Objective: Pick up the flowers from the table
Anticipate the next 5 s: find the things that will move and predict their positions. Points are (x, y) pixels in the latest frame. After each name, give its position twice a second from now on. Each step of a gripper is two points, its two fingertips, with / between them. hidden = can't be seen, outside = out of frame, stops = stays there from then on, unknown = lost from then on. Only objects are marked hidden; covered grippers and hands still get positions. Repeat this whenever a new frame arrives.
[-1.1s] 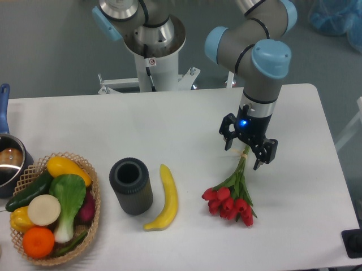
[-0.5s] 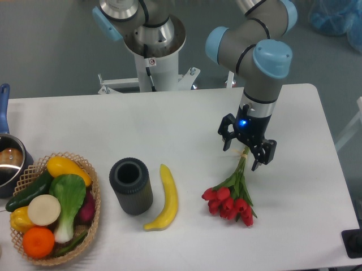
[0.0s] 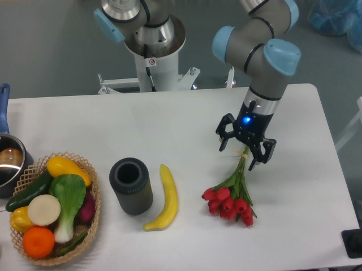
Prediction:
gripper: (249, 168)/(222, 151) (253, 168)/(226, 151) (261, 161)/(233, 147) (257, 162)/(230, 148) (251, 171)/(225, 157) (249, 182)/(223, 168) (248, 186)/(222, 172) (246, 187)/(223, 175) (240, 187)/(226, 179) (239, 185)/(227, 178) (241, 179)/(229, 173)

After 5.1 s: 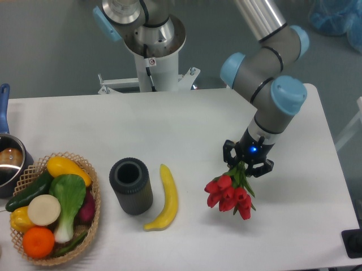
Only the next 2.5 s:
red tulip bouquet: (233, 184) (231, 168) (229, 152) (227, 137) (221, 136) (216, 135)
gripper: (243, 178)/(230, 171) (242, 174)/(227, 167) (243, 164)/(226, 155) (222, 154)/(205, 142) (210, 156)/(193, 142) (211, 155)/(194, 142)

